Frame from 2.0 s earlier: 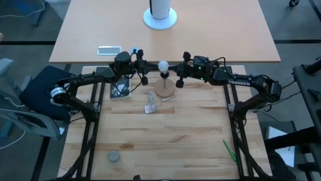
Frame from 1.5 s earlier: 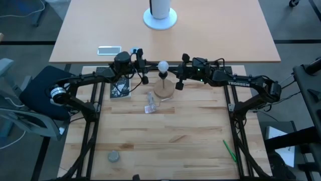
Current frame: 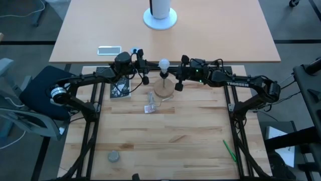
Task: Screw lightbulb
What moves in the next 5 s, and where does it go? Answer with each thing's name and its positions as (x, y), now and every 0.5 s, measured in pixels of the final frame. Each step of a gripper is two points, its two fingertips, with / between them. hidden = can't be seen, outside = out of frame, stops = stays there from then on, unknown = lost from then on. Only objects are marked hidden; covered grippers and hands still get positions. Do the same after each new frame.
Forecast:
robot's right gripper: (168, 71)/(168, 71) (172, 67)/(172, 67) (170, 64)/(170, 64) (169, 65)/(169, 65) (168, 68)/(168, 68) (170, 67)/(170, 67) (171, 63)/(171, 63) (171, 62)/(171, 62) (170, 61)/(170, 61) (169, 64)/(169, 64) (169, 64)/(169, 64)

